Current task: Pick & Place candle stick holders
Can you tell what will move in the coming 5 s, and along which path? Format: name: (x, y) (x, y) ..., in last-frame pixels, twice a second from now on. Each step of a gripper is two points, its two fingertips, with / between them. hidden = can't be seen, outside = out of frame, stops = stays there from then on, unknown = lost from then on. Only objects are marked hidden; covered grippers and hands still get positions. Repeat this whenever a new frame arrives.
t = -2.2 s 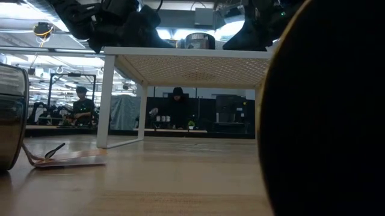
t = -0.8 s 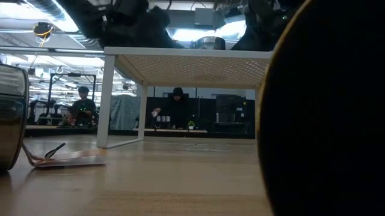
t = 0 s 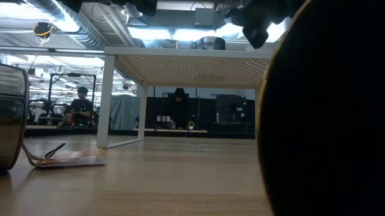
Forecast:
left gripper: (153, 15)/(144, 12) (153, 16)/(144, 13) (153, 17)/(144, 13) outside outside outside outside outside (159, 4)/(152, 2) outside outside
right gripper: (232, 19)/(256, 48) (242, 21)/(257, 34) (249, 22)/(257, 24) outside outside (283, 8)/(291, 10) (285, 16)/(293, 21) (284, 17)/(292, 22) (284, 16)/(292, 20) outside outside

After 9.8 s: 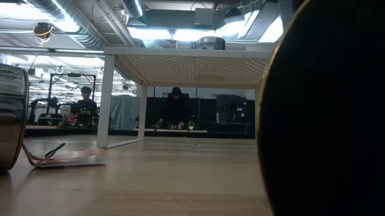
small speckled glass votive holder: hidden hidden hidden (262, 3) (254, 22) (257, 41) hidden hidden hidden hidden hidden
right gripper: outside outside outside (257, 1)/(268, 3) (250, 19)/(256, 24) (253, 46)/(257, 52) (250, 56)/(256, 61) stops

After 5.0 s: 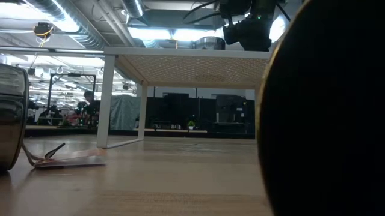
right gripper: (251, 59)/(258, 63) (251, 59)/(258, 63) (251, 59)/(258, 63) (250, 59)/(257, 63) (248, 59)/(256, 63) (245, 56)/(252, 62) (243, 40)/(248, 51) (243, 20)/(248, 28) (243, 12)/(250, 8) outside outside

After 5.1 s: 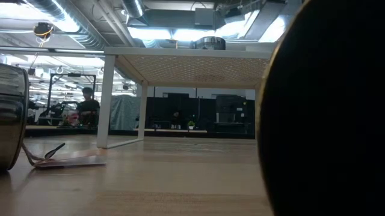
gold candlestick with black felt base: (328, 113) (328, 113) (328, 113) (328, 113) (328, 113) (328, 113) (328, 113) (328, 113) (328, 113) (328, 113) (297, 113)

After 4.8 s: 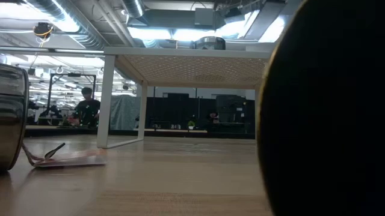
gold candlestick with black felt base: (328, 113) (250, 114) (93, 123) (77, 125) (61, 126) (45, 128) (46, 128) (48, 128) (52, 128) (55, 128) (60, 128)
steel canister with knob lid: hidden hidden (343, 125) (328, 120) (313, 116) (298, 111) stops
steel canister with paper tag: (10, 117) (10, 117) hidden hidden hidden (4, 117) (2, 117) (0, 117) hidden hidden hidden

